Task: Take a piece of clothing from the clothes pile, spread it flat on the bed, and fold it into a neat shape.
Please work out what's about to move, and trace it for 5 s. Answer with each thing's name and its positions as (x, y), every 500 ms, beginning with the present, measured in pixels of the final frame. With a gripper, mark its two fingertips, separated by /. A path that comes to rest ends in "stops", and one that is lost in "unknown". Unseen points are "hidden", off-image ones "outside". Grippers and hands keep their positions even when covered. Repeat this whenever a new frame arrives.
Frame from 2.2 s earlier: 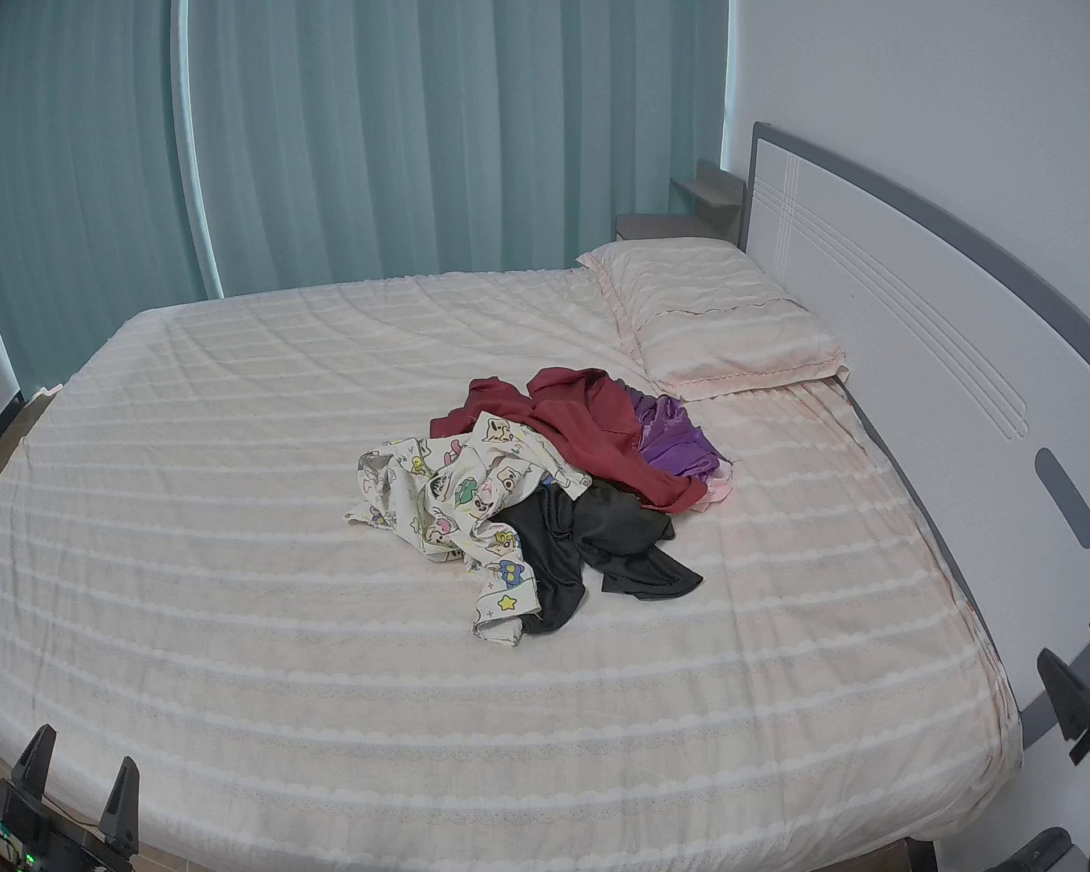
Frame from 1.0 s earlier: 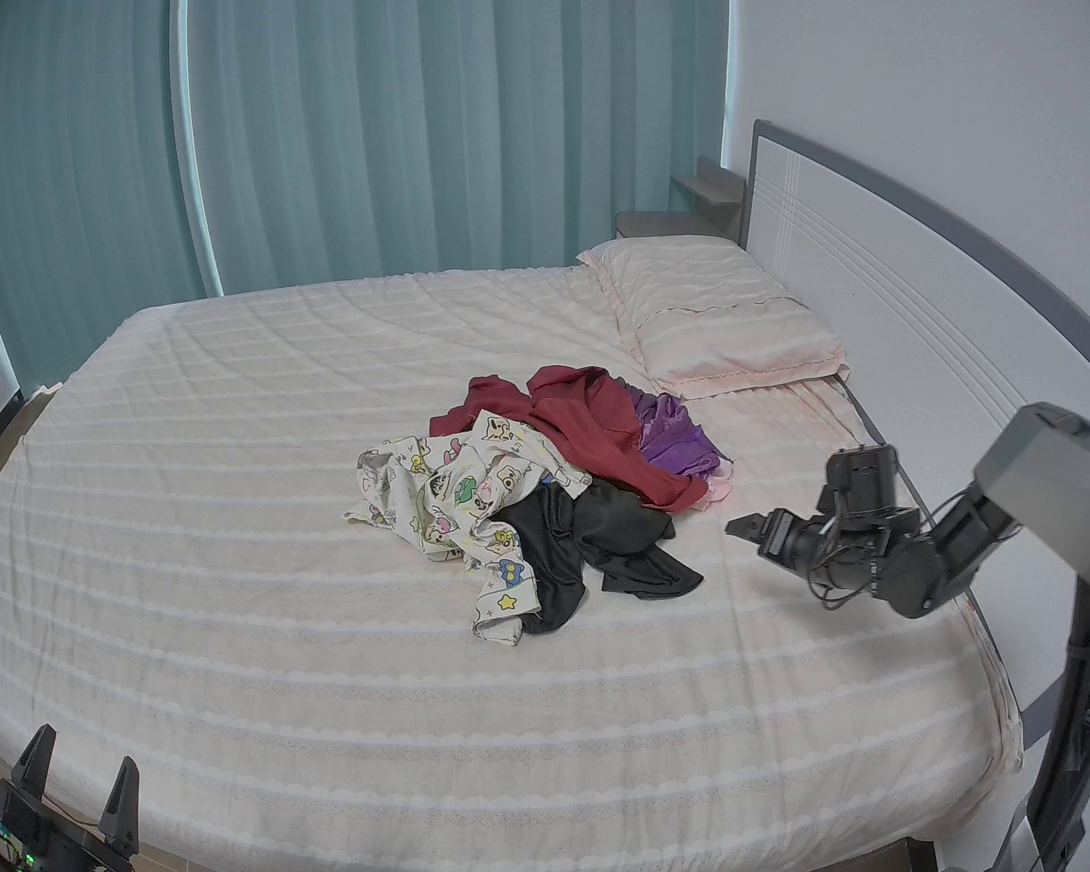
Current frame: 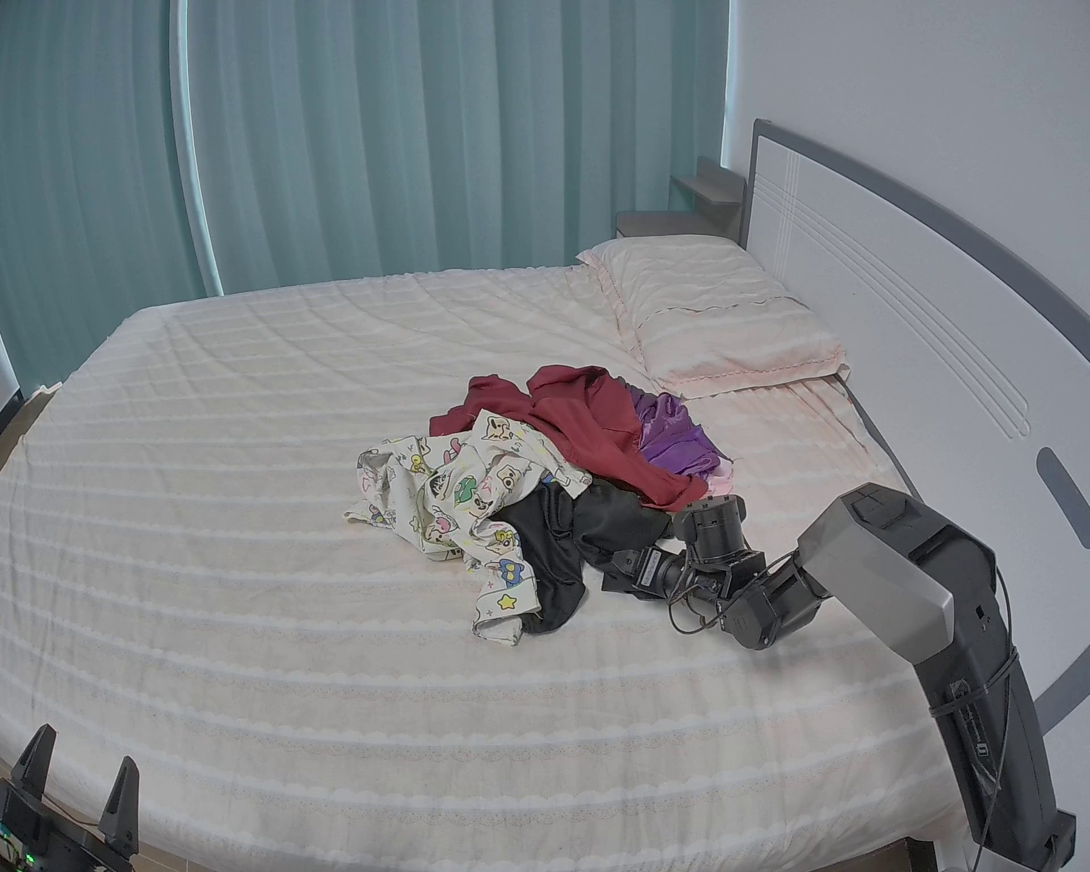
black shirt: (589, 547) (598, 555) (606, 564) (620, 575) (652, 593) (662, 596) (643, 605) (638, 604) (653, 598) (681, 587) (703, 589)
robot's left gripper: (52, 728)/(129, 760) (51, 728)/(128, 760) (52, 728)/(129, 760) (52, 728)/(130, 760) (33, 697)/(109, 751) (134, 641)/(211, 724) (352, 621)/(447, 677) (529, 653)/(631, 687) (548, 644)/(650, 664) (488, 561)/(585, 551) (361, 545)/(443, 524)
robot's right gripper: (621, 555)/(681, 576) (651, 576)/(655, 577) (675, 608)/(679, 610) (735, 657)/(738, 659) (818, 631)/(818, 632) (837, 600)/(836, 600) (785, 612)/(786, 612) (759, 621)/(760, 622) (757, 628)/(757, 628) (883, 562)/(880, 562) (919, 478)/(916, 479)

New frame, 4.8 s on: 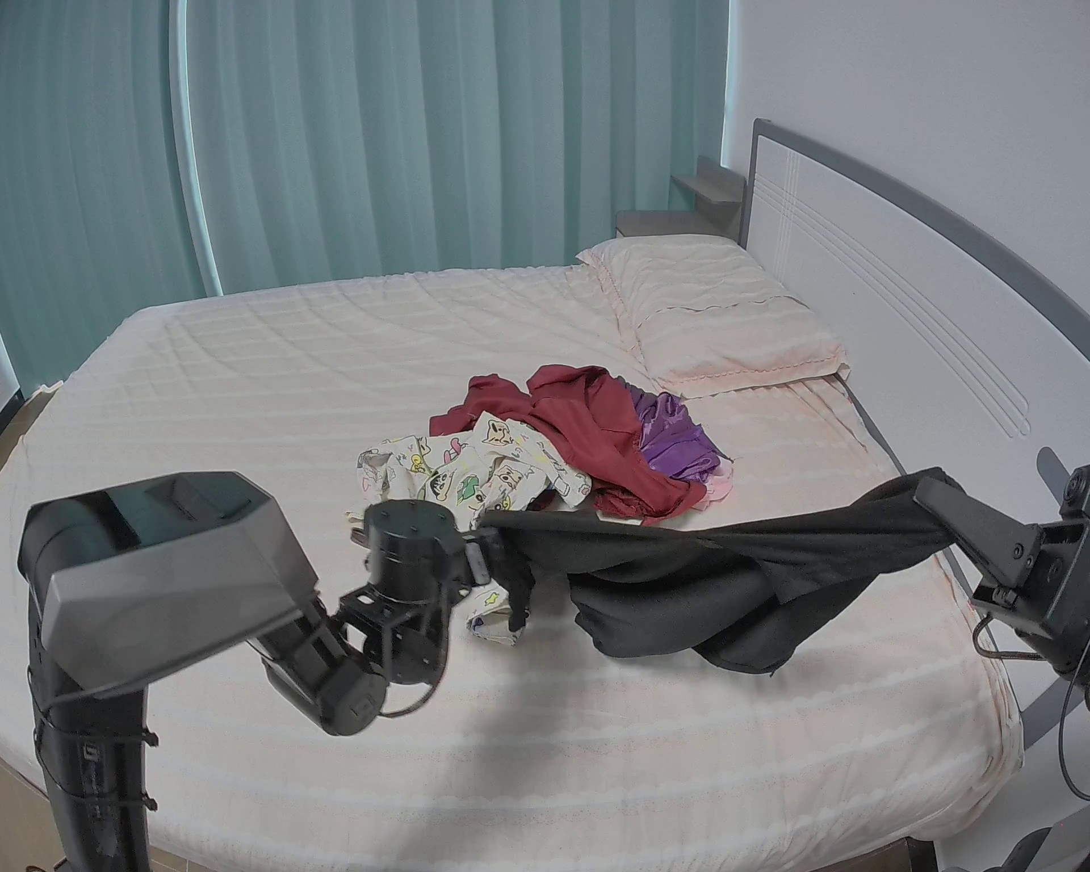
black shirt: (708, 576) (695, 610) (690, 604) (680, 607) (665, 621) (646, 608) (625, 582) (624, 622) (618, 613) (612, 605) (609, 603)
robot's left gripper: (401, 538)/(488, 519) (426, 613)/(515, 610) (451, 661)/(534, 667) (493, 649)/(540, 651) (523, 657)/(528, 657) (479, 538)/(485, 538) (455, 497)/(461, 495) (460, 565)/(466, 564) (447, 594)/(452, 593) (446, 584)/(451, 582) (443, 579)/(448, 577)
robot's right gripper: (927, 484)/(924, 486) (876, 497)/(874, 498) (836, 505)/(835, 506) (840, 475)/(840, 477) (821, 510)/(820, 512) (778, 467)/(778, 469) (760, 448)/(760, 450) (752, 514)/(753, 516) (746, 528)/(747, 529) (738, 534)/(739, 536) (721, 545)/(722, 546)

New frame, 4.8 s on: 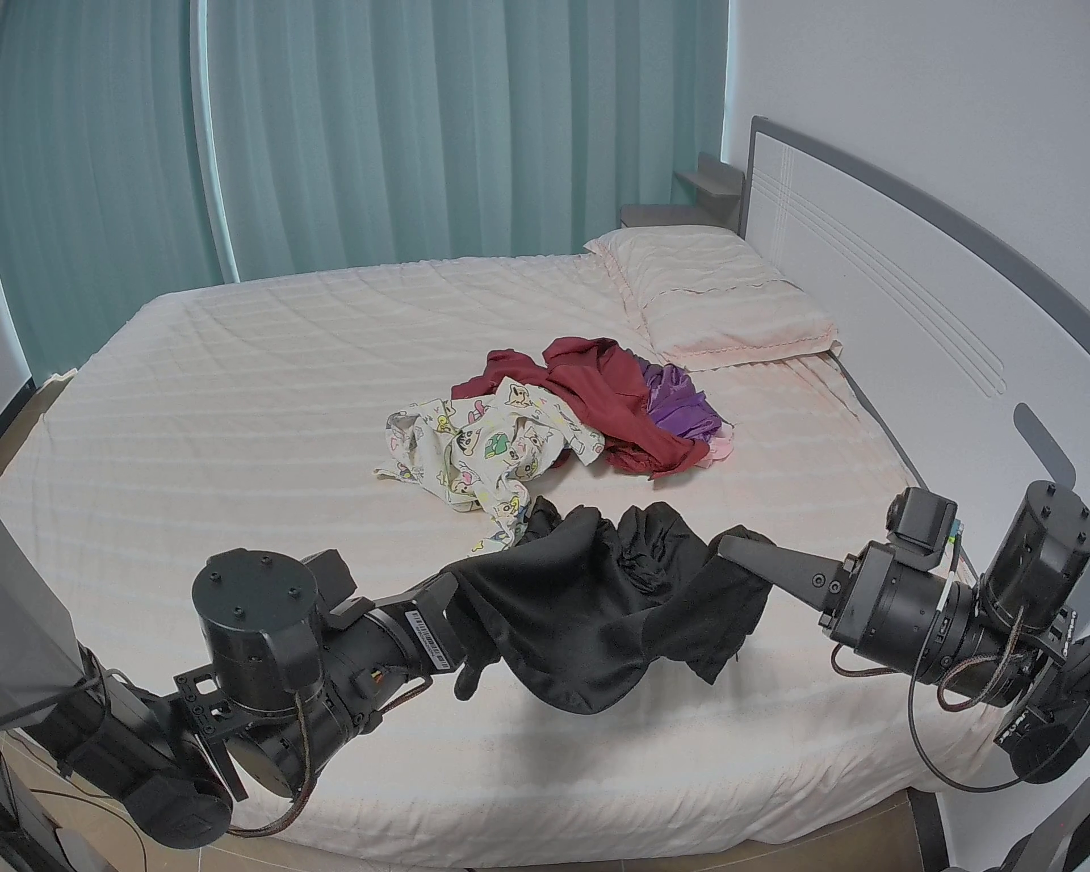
black shirt: (608, 599) (611, 609) (619, 617) (625, 624) (626, 633) (630, 640) (644, 645) (686, 632) (684, 581) (645, 592) (607, 603)
robot's left gripper: (443, 579)/(449, 578) (441, 575)/(446, 574) (437, 567)/(442, 565) (434, 563)/(439, 562) (433, 566)/(438, 565) (430, 579)/(435, 577) (417, 573)/(423, 572) (345, 532)/(350, 530) (275, 450)/(280, 447) (320, 423)/(324, 420) (352, 406)/(356, 403)
robot's right gripper: (727, 542)/(728, 543) (717, 543)/(719, 544) (709, 550)/(710, 550) (712, 546)/(714, 547) (711, 549)/(712, 549) (737, 545)/(738, 545) (838, 580)/(837, 580) (1046, 497)/(1039, 497) (985, 118)/(981, 124) (819, 186)/(819, 191) (791, 237)/(792, 241)

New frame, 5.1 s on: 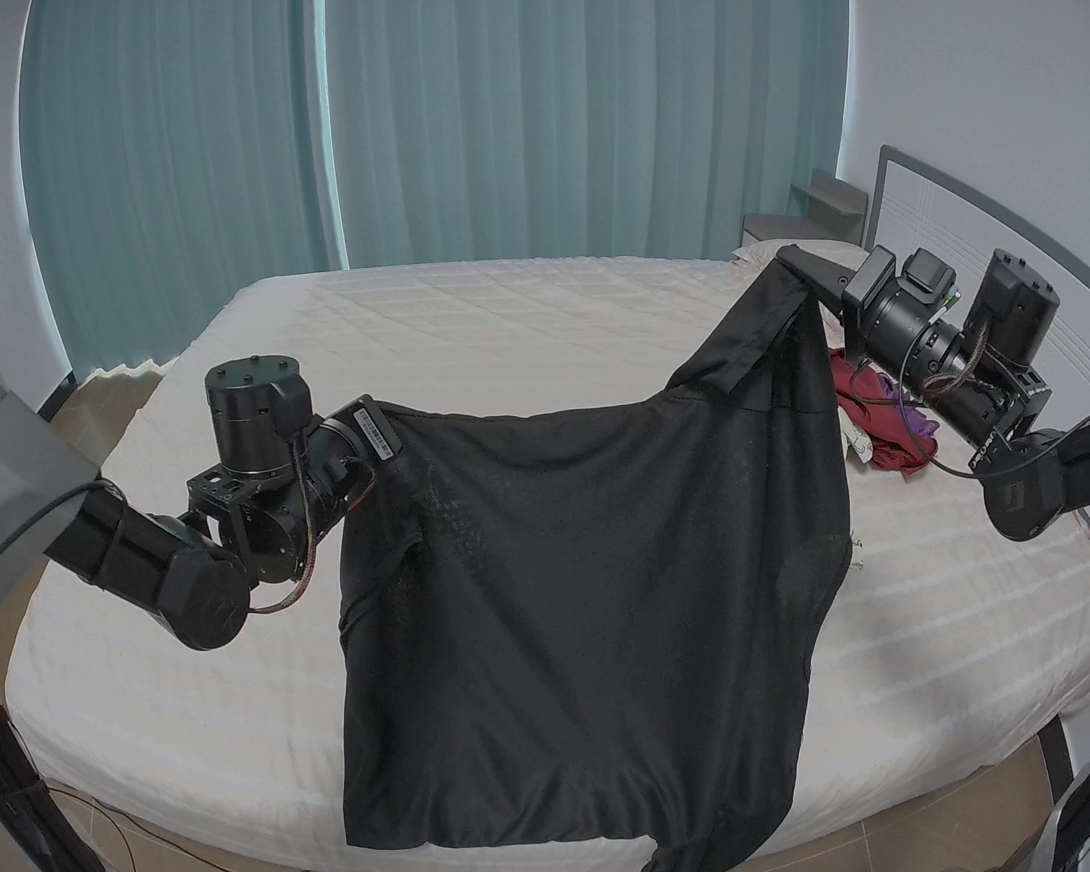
black shirt: (599, 605) (587, 663) (573, 708) (564, 717) (557, 717) (557, 721) (557, 722) (558, 722) (562, 722) stops
robot's left gripper: (363, 417)/(367, 414) (389, 485)/(393, 483) (370, 540)/(428, 512) (301, 548)/(365, 526) (272, 559)/(334, 539) (316, 596)/(369, 557) (317, 595)/(367, 548) (315, 614)/(366, 570) (324, 618)/(378, 579) (340, 627)/(397, 592) (334, 630)/(398, 605)
robot's right gripper: (783, 254)/(785, 258) (738, 338)/(739, 341) (674, 435)/(712, 481) (685, 495)/(730, 538) (687, 529)/(734, 570) (684, 552)/(733, 589) (683, 566)/(737, 593) (675, 571)/(715, 587) (715, 562)/(718, 563) (748, 555)/(751, 557) (749, 554)/(751, 555)

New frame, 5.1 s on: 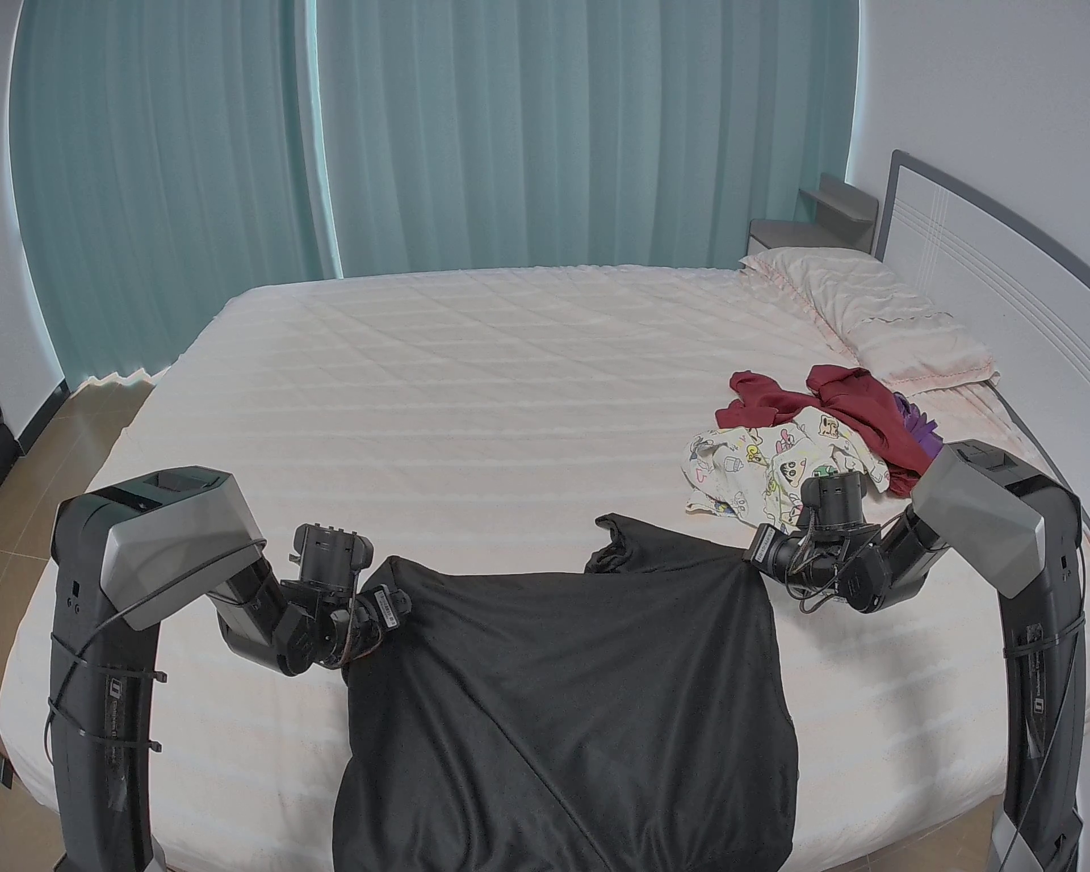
robot's left gripper: (339, 626)/(402, 602) (311, 559)/(314, 557) (331, 574)/(340, 570) (349, 613)/(412, 593) (358, 601)/(362, 601) (349, 594)/(360, 591) (349, 616)/(421, 610) (302, 617)/(374, 620) (223, 559)/(287, 544) (277, 575)/(343, 560) (323, 610)/(394, 601)

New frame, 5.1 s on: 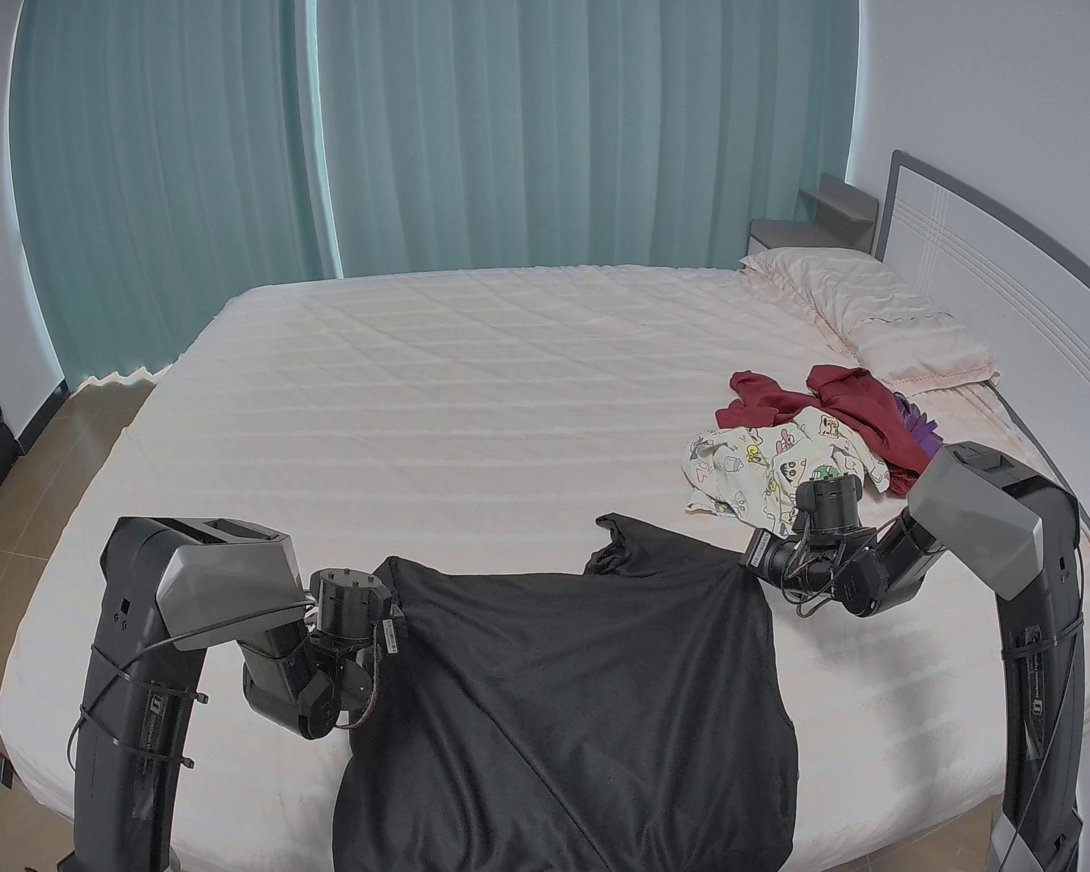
black shirt: (569, 719) (569, 719) (569, 719) (569, 719) (569, 719) (569, 719) (569, 719) (569, 719) (554, 712) (547, 706) (544, 701)
robot's left gripper: (322, 616)/(393, 609) (313, 612)/(383, 612) (231, 546)/(294, 541) (236, 556)/(300, 549) (293, 562)/(363, 558) (332, 600)/(400, 590) (325, 597)/(394, 596) (350, 604)/(354, 604) (301, 552)/(304, 551) (284, 539)/(288, 538) (271, 561)/(320, 554)
robot's right gripper: (743, 559)/(746, 561) (743, 559)/(746, 560) (745, 559)/(747, 561) (748, 560)/(750, 562) (748, 562)/(750, 563) (747, 564)/(750, 565) (747, 566)/(750, 567) (748, 565)/(750, 567) (750, 565)/(753, 567) (754, 551)/(757, 552) (724, 555)/(771, 581)

